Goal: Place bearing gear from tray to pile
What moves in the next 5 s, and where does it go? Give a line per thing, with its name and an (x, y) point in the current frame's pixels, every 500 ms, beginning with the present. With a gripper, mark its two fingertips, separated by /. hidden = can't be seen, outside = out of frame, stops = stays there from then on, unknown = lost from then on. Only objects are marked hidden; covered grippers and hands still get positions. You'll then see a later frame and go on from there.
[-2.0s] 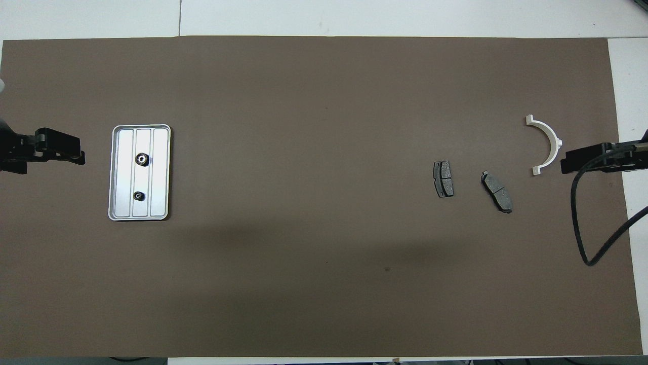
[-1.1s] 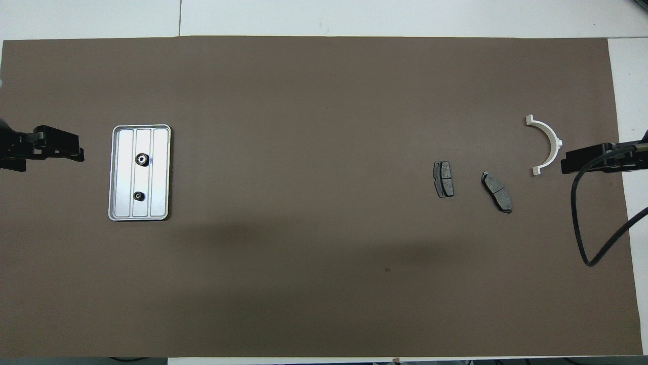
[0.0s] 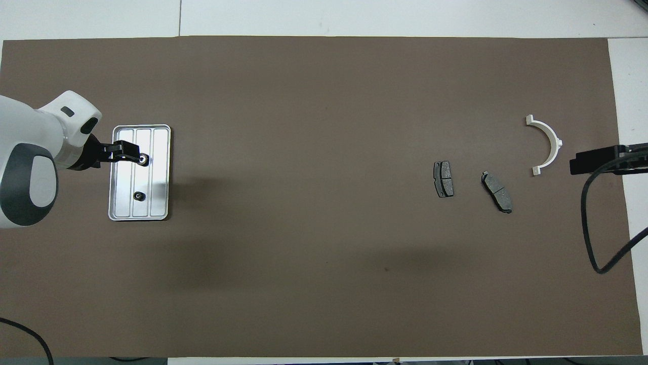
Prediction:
larger black bearing gear: (143, 159) (143, 159) (143, 159) (143, 159) (143, 159) (143, 159) hidden hidden hidden hidden (297, 168)
robot's left gripper: (133, 156)/(96, 161) (145, 159)/(122, 162) (147, 156)/(125, 159) (149, 154)/(127, 157) (150, 154)/(129, 157) (147, 156)/(134, 158) (215, 141)/(202, 146) (292, 157)/(280, 163) (298, 162)/(286, 168) (301, 161)/(290, 167) (280, 147)/(252, 162)
robot's right gripper: (636, 164)/(576, 167) (642, 168)/(580, 170) (624, 169)/(563, 174) (609, 170)/(548, 177) (597, 173)/(537, 181) (596, 173)/(536, 182) (596, 173)/(536, 182) (596, 173)/(536, 182) (596, 174)/(536, 182) (593, 182)/(534, 189) (577, 182)/(519, 184)

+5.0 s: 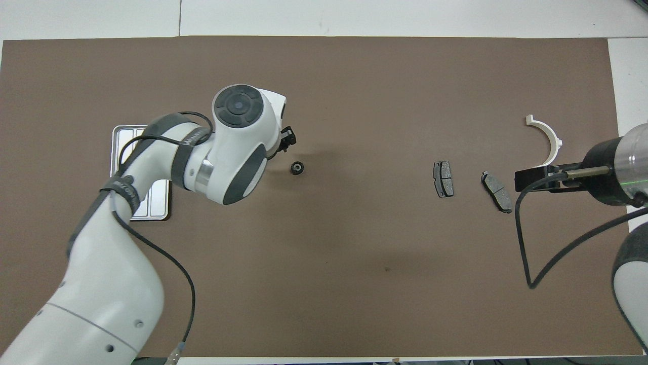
robot's left gripper: (280, 147)/(252, 162) (185, 151)/(147, 159) (142, 168)/(115, 169) (145, 189)/(118, 190) (144, 190)/(121, 191) (144, 192)/(122, 193) (144, 194)/(125, 196) (144, 194)/(126, 195) (145, 192)/(127, 193) stops
robot's right gripper: (577, 182)/(519, 184) (486, 193)/(434, 180) (381, 199)/(341, 178) (329, 194)/(295, 175) (320, 181)/(289, 164) (316, 179)/(286, 163) (312, 175)/(285, 159) (307, 172)/(283, 157) (307, 172)/(285, 160) (300, 169)/(289, 162) (327, 162)/(315, 157)

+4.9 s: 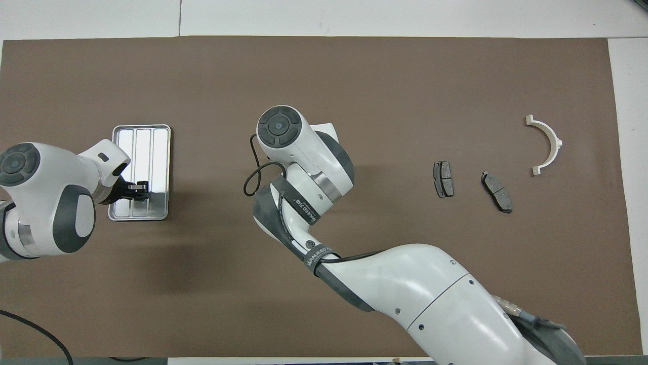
smaller black bearing gear: (139, 196) hidden hidden hidden hidden (294, 162) (294, 162) (294, 162) hidden hidden hidden
robot's left gripper: (144, 192)/(129, 194) (146, 189)/(137, 190) (241, 155)/(232, 159) (293, 157)/(285, 162) (295, 159)/(288, 163) (296, 158)/(289, 163) (256, 122)/(225, 141) (139, 131)/(95, 146) (79, 153)/(28, 166) (77, 163)/(23, 176) (76, 171)/(22, 183)
robot's right gripper: (312, 169)/(301, 163) (412, 124)/(395, 122) (492, 102)/(476, 104) (495, 113)/(481, 115) (487, 112)/(474, 114) (485, 112)/(470, 114) (495, 109)/(457, 114) (405, 155)/(362, 142) (337, 186)/(301, 167) (321, 192)/(291, 175) (315, 180)/(285, 163)

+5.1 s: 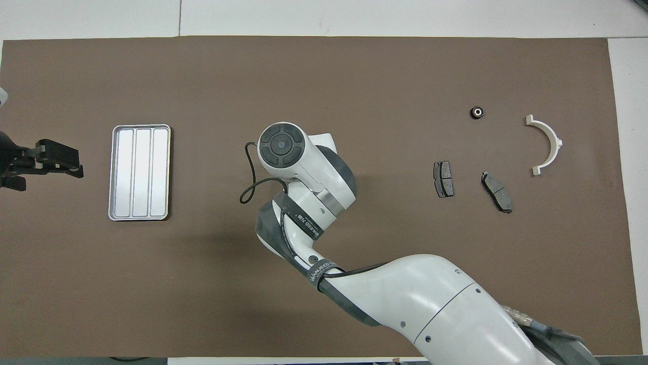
robot's right gripper: (315, 178)/(285, 161) (314, 175)/(285, 159) (308, 169)/(289, 159) (302, 164)/(294, 160) (351, 137)/(342, 135) (449, 96)/(439, 96) (454, 110)/(445, 111) (438, 116)/(429, 117) (441, 117)/(425, 116) (468, 108)/(428, 108) (508, 103)/(461, 105)

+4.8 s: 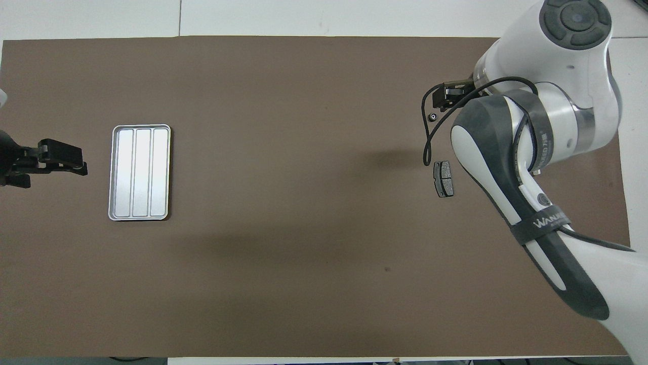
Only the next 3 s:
robot's right gripper: (489, 105)/(444, 106) (540, 109)/(489, 113) (592, 150)/(534, 153) (610, 179)/(550, 180) (616, 184)/(555, 185) stops

